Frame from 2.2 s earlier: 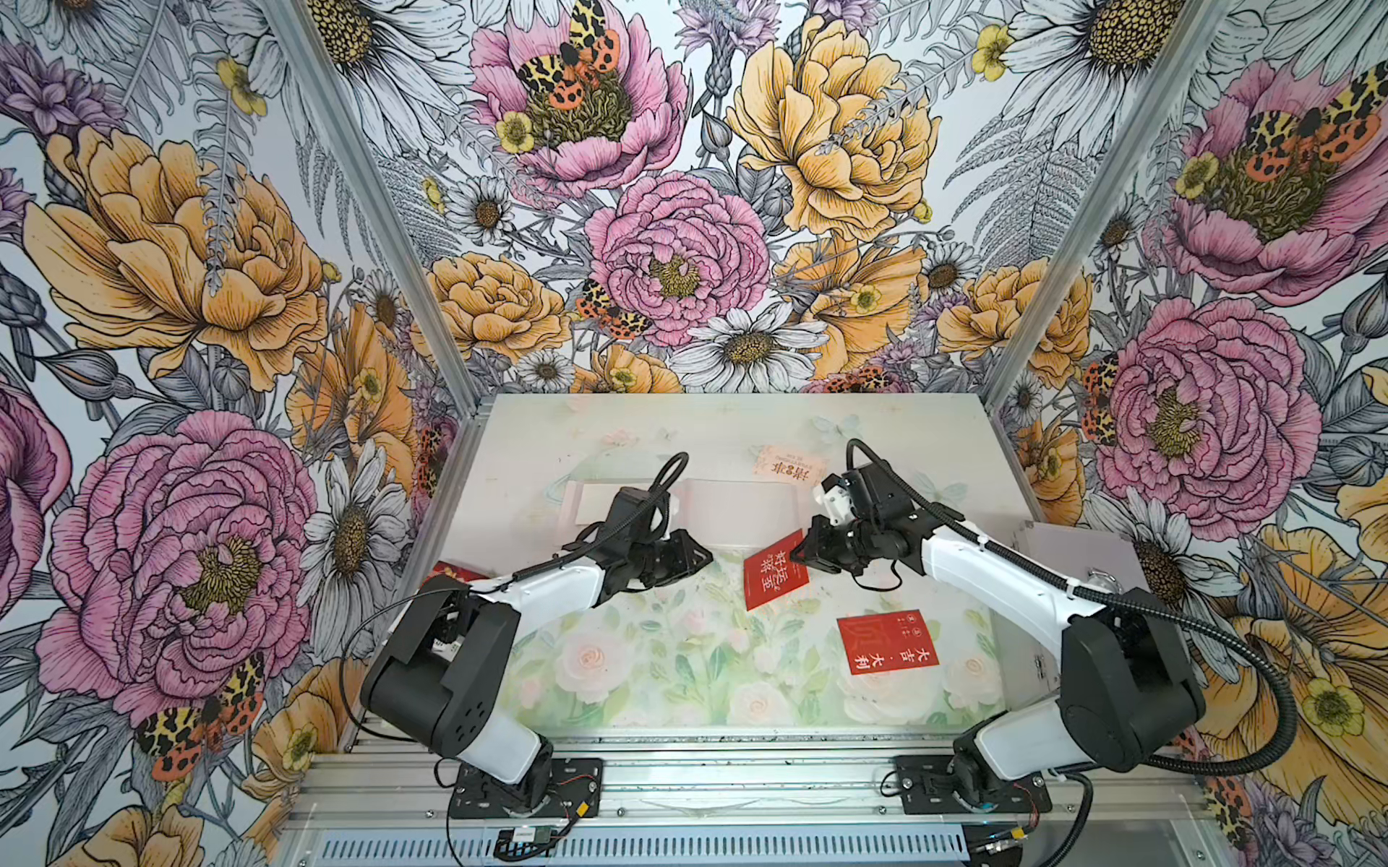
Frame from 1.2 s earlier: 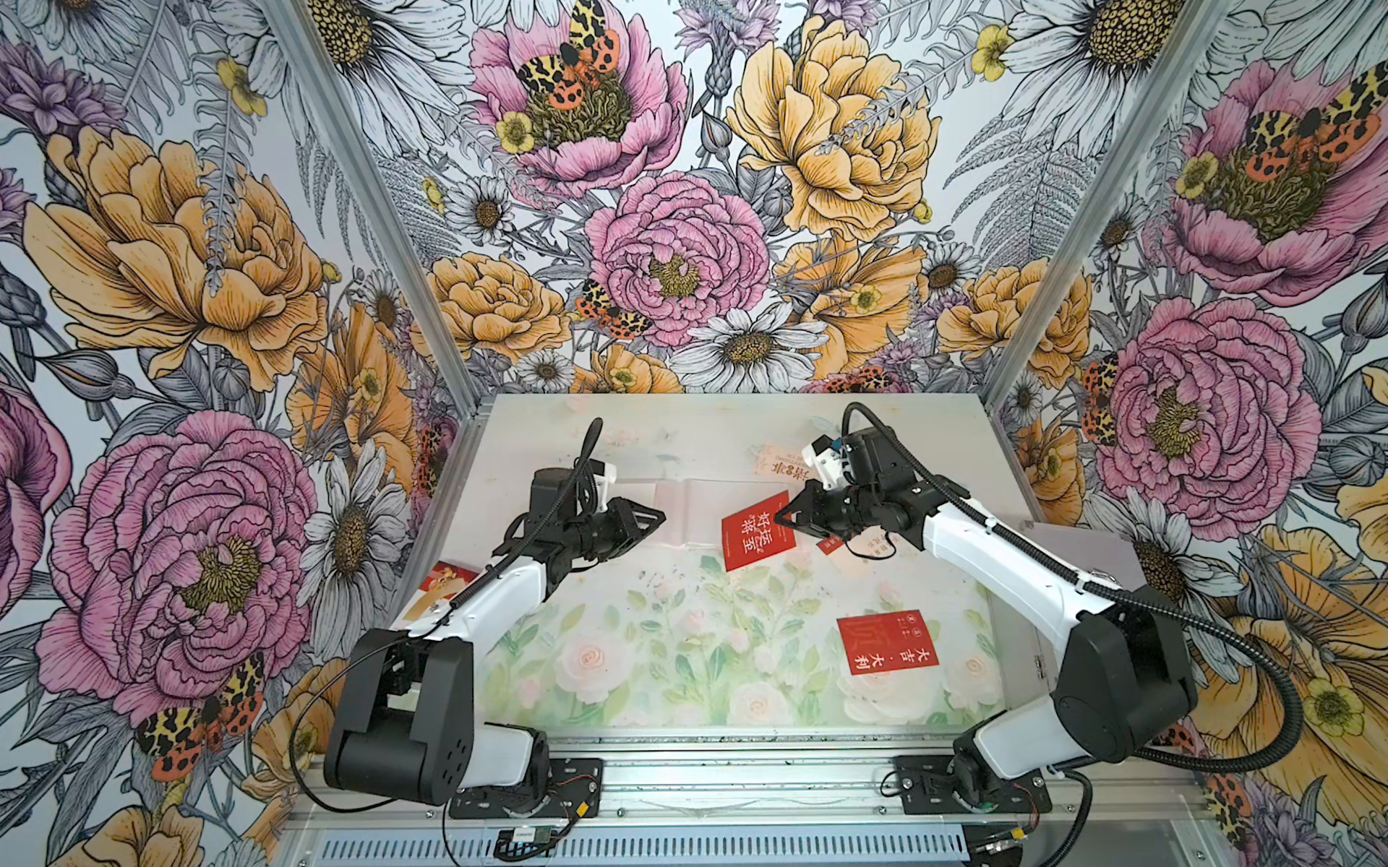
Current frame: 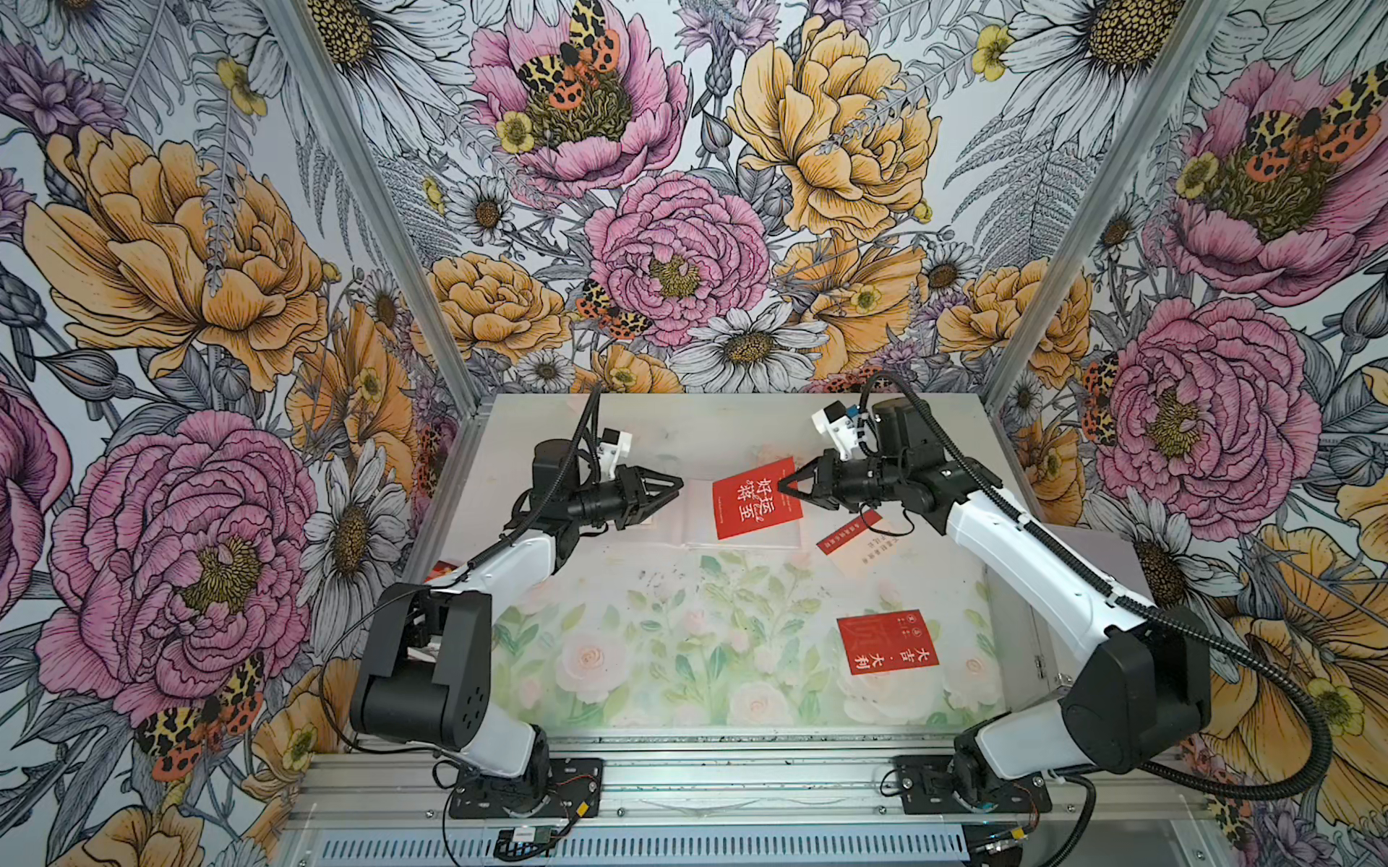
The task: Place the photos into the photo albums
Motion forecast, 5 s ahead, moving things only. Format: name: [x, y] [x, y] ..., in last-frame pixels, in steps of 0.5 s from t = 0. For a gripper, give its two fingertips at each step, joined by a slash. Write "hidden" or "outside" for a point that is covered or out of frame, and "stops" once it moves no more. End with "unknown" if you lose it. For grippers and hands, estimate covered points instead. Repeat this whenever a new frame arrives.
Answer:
red card with large characters and a cream back: [757, 499] [753, 496] [754, 488] [754, 482] [742, 486] [690, 459] [656, 464] [644, 474] [637, 480] [639, 484] [644, 489]
left gripper: [683, 481]/[681, 490] [698, 484]/[696, 499] [705, 483]/[704, 499] [705, 480]/[704, 491] [711, 481]/[709, 488] [659, 450]/[657, 454] [628, 452]/[626, 456] [617, 463]/[615, 467] [611, 469]/[609, 473] [615, 473]/[613, 478] [622, 476]/[620, 482]
right gripper: [779, 481]/[781, 488] [776, 479]/[777, 485] [778, 473]/[779, 478] [779, 468]/[780, 474] [768, 473]/[768, 479] [770, 474]/[773, 483] [781, 491]/[783, 499] [791, 504]/[793, 510] stops

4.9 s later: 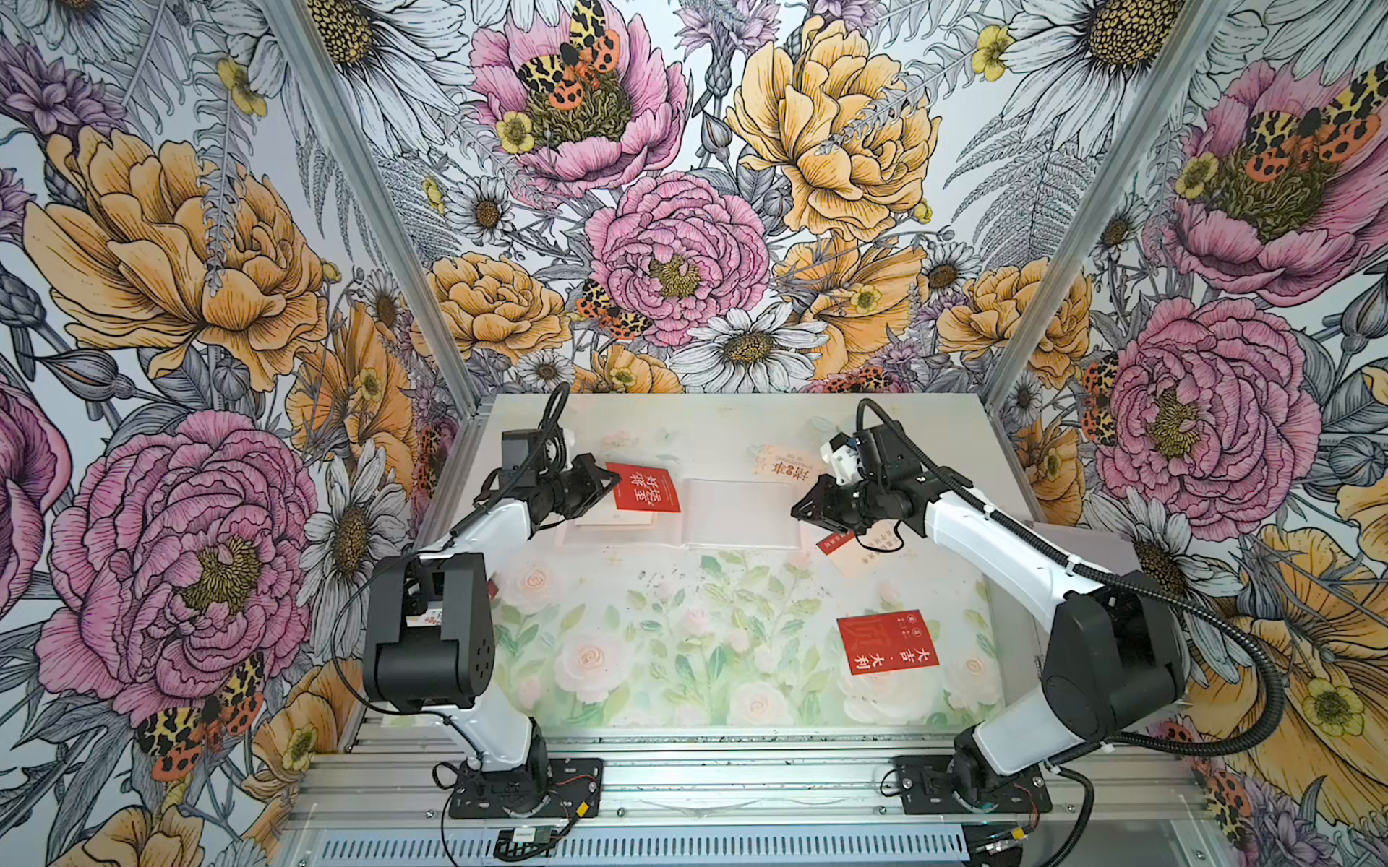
red card with large characters and a cream back: [642, 488] [651, 496] [655, 499] [657, 505] [670, 512] [684, 516] [697, 516] [707, 516] stops
left gripper: [620, 475]/[618, 481] [631, 483]/[629, 488] [633, 486]/[631, 490] [635, 490]/[633, 496] [646, 496]/[644, 501] [660, 500]/[658, 504] [675, 499]/[673, 504] [687, 499]/[685, 503] [687, 500]/[685, 505] [687, 498]/[682, 505] [682, 508]/[678, 514]

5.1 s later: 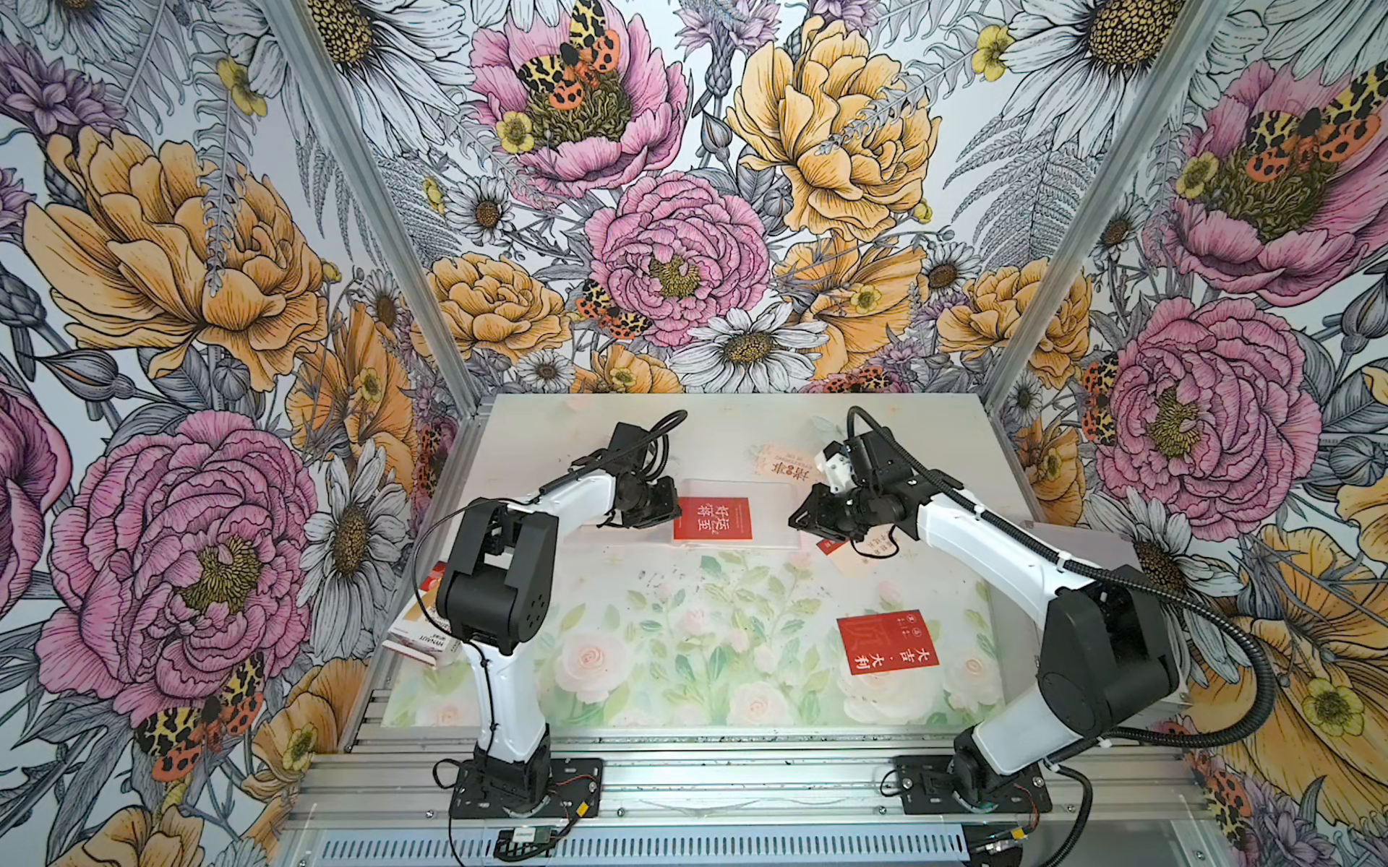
red card with large characters and a cream back: [711, 518] [721, 517] [730, 516] [737, 514] [737, 514] [739, 514] [740, 514] [740, 513] [740, 511] [737, 506] [729, 499]
right gripper: [787, 518]/[792, 525] [788, 520]/[792, 526] [789, 521]/[793, 528] [791, 530]/[795, 536] [783, 519]/[787, 526] [778, 516]/[783, 522] [776, 516]/[780, 522] [771, 515]/[775, 522] [765, 514]/[769, 520] [756, 508]/[761, 513] [739, 496]/[743, 500]

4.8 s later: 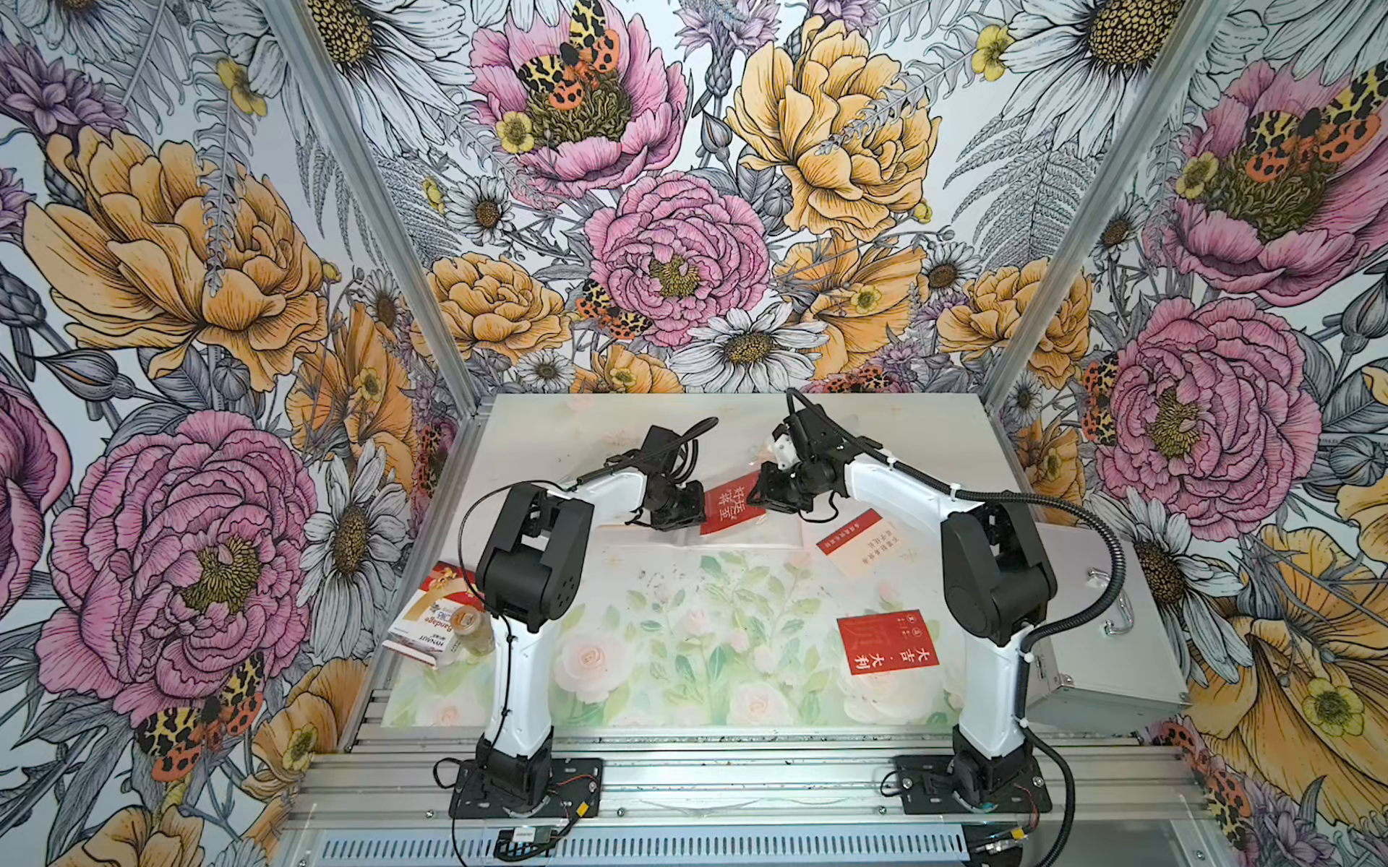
red card with large characters and a cream back: [733, 501] [722, 496] [688, 501] [653, 506] [635, 505] stops
clear photo album page: [733, 499] [720, 494] [687, 499] [653, 504] [633, 505] stops
left gripper: [707, 516]/[703, 522] [703, 514]/[698, 520] [667, 511]/[663, 517] [632, 508]/[627, 514] [607, 512]/[603, 518] [599, 508]/[593, 519] [590, 505]/[583, 520] [652, 527]/[644, 540] [705, 546]/[696, 560] [730, 558]/[720, 573] [733, 560]/[722, 574]
right gripper: [746, 499]/[750, 503] [729, 492]/[733, 496] [695, 483]/[699, 489] [662, 475]/[664, 481] [642, 473]/[644, 479] [634, 474]/[639, 481] [627, 475]/[633, 483] [703, 530]/[712, 542] [785, 572]/[794, 585] [848, 603]/[855, 616] [884, 615]/[893, 627]

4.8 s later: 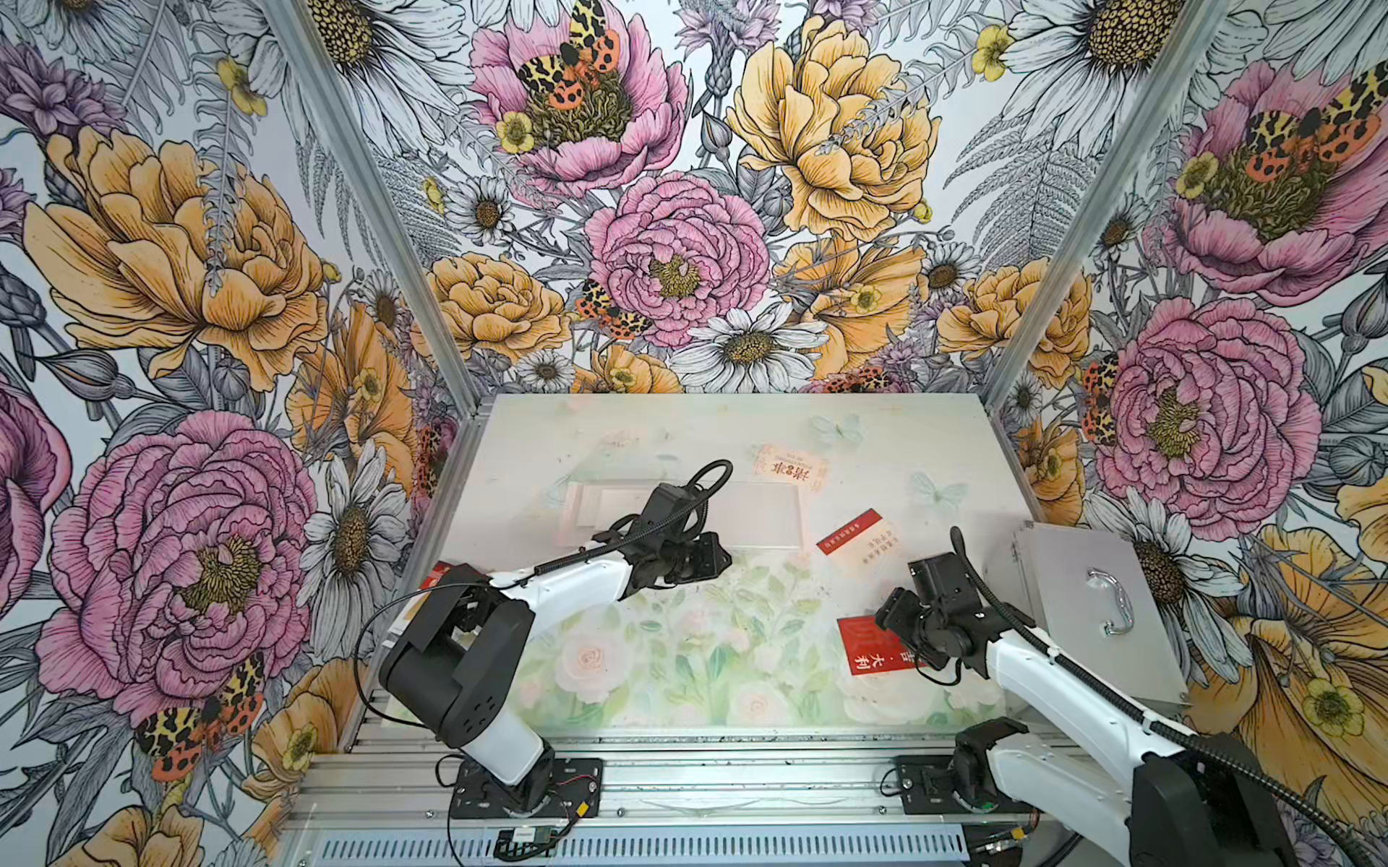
red card with a row of characters along one edge: [887, 642] [887, 642] [884, 642] [846, 639] [794, 634] [778, 631] [776, 631] [774, 630] [771, 629] [767, 624] [763, 615]
left gripper: [733, 559]/[722, 574] [733, 561]/[722, 574] [733, 561]/[722, 574] [732, 563]/[721, 577] [726, 568]/[715, 583] [711, 594]/[700, 608] [720, 613]/[711, 622] [729, 623]/[721, 630] stops
right gripper: [874, 616]/[883, 629] [899, 614]/[908, 625] [897, 612]/[906, 623] [857, 613]/[866, 623] [803, 617]/[814, 626] [785, 623]/[796, 630] [783, 624]/[794, 631] [784, 623]/[794, 630] [785, 622]/[793, 629] [783, 616]/[789, 623] [779, 603]/[783, 609]

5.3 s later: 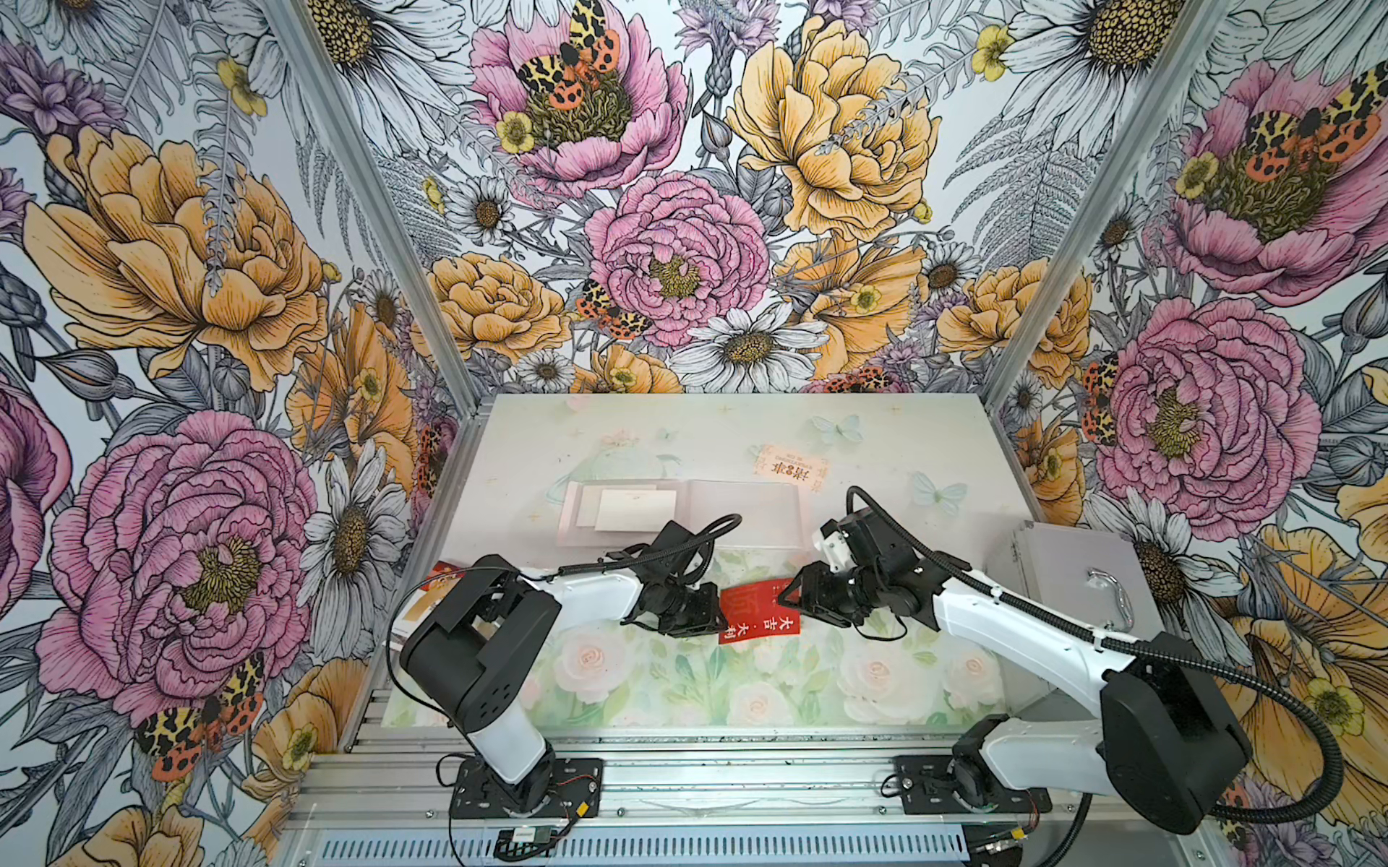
red card with a row of characters along one edge: [759, 611] [756, 608] [752, 604] [750, 600] [749, 586] [753, 555] [749, 513] [743, 498] [728, 495] [711, 494] [694, 492]
left gripper: [726, 622]/[720, 631] [726, 621]/[719, 630] [724, 619]/[717, 628] [719, 611]/[713, 619] [696, 577]/[690, 583] [642, 535]/[635, 542] [608, 503]/[601, 511] [590, 486]/[584, 495] [588, 488]/[581, 497] [589, 495]/[581, 503] [590, 501]/[581, 509]
right gripper: [776, 598]/[781, 603] [774, 594]/[778, 600] [771, 591]/[775, 596] [773, 588]/[776, 594] [771, 575]/[775, 582] [774, 546]/[779, 553] [771, 506]/[775, 513] [761, 490]/[766, 496] [746, 486]/[750, 492] [730, 484]/[733, 489] [714, 481]/[716, 486]

